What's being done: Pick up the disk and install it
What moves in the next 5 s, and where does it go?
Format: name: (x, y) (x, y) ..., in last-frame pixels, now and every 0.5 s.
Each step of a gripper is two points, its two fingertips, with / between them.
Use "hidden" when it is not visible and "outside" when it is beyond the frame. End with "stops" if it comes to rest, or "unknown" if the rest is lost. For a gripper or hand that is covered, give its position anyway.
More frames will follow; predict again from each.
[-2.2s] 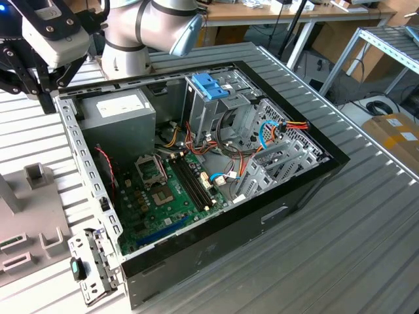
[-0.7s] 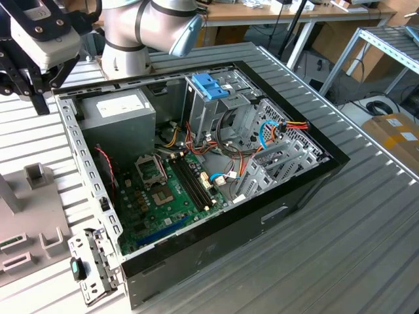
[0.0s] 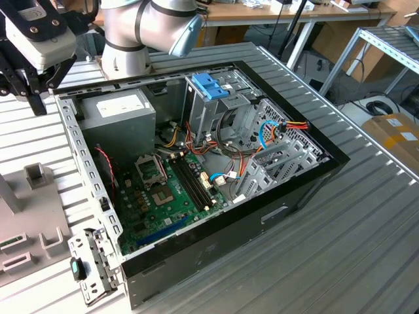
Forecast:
gripper: (42, 117)/(42, 117) (40, 118)/(40, 118) (21, 122)/(21, 122) (18, 122)/(18, 122) (16, 123)/(16, 123) (13, 123)/(13, 123) (12, 124)/(11, 124) (8, 124)/(8, 125) (5, 125)/(5, 125) (2, 126)/(2, 126) outside

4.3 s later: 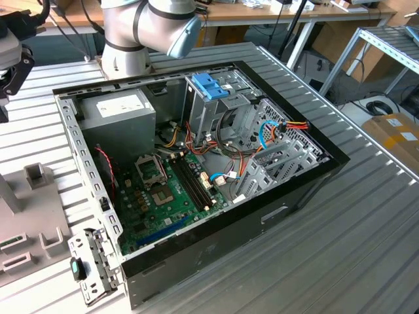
gripper: (4, 125)/(4, 125) (1, 126)/(0, 126) outside outside outside outside outside outside outside outside outside

